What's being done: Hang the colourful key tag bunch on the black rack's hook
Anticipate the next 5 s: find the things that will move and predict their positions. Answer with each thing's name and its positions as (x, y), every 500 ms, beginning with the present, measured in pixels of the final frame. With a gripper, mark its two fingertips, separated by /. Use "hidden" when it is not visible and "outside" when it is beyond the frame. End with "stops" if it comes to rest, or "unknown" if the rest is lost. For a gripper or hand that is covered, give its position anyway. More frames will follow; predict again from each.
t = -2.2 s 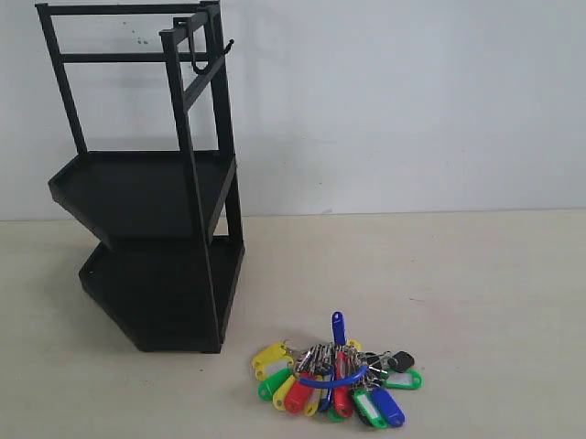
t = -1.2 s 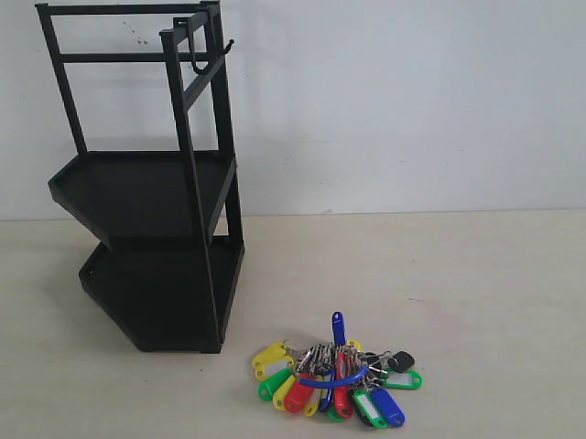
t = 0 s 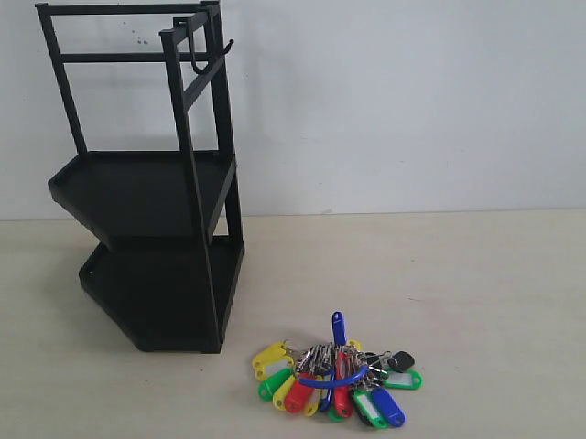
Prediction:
colourful key tag bunch: (335, 377) (335, 377) (335, 377) (335, 377) (335, 377) (335, 377) (335, 377) (335, 377) (339, 379) (344, 361) (342, 305)
robot's right gripper: outside outside outside (422, 283)/(422, 282) (319, 392)/(316, 336) (302, 414)/(304, 359) (298, 414)/(304, 362) (326, 396)/(335, 348) (321, 406)/(328, 367) (321, 384)/(322, 379) (303, 324)/(307, 322)

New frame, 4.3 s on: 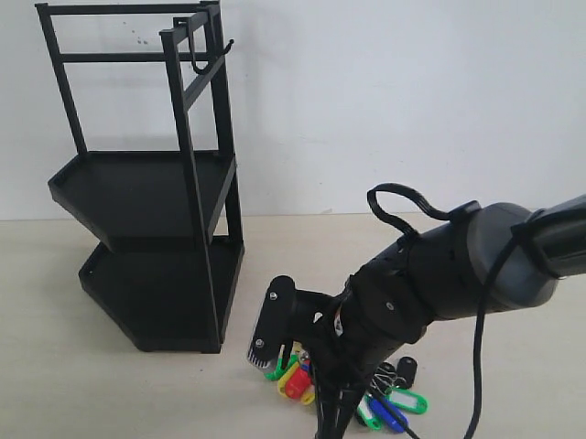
colourful key tag bunch: (344, 383) (343, 327) (341, 272) (340, 216) (338, 192) (320, 204) (287, 201) (283, 183) (274, 166) (247, 147) (227, 147)
robot's right gripper: (321, 384)/(322, 379) (315, 370)/(318, 365) (294, 218)/(298, 217) (343, 122)/(348, 120) (353, 93)/(358, 92) (317, 91)/(321, 91) (288, 96)/(292, 95) (269, 96)/(274, 95) (268, 64)/(272, 63) (240, 47)/(245, 46) (213, 49)/(218, 48)

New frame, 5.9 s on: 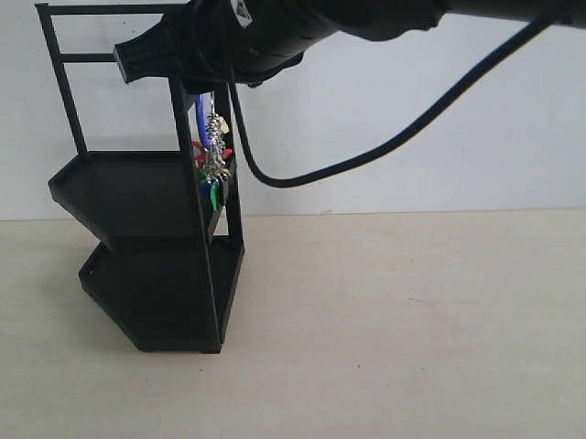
colourful key tag bunch: (211, 152) (211, 166) (212, 168) stops
robot's right gripper: (185, 69)/(241, 55) (286, 69)/(312, 61) (431, 31)/(432, 31) (519, 313)/(519, 313) (521, 315)/(521, 315) (526, 309)/(527, 309) outside outside outside outside outside

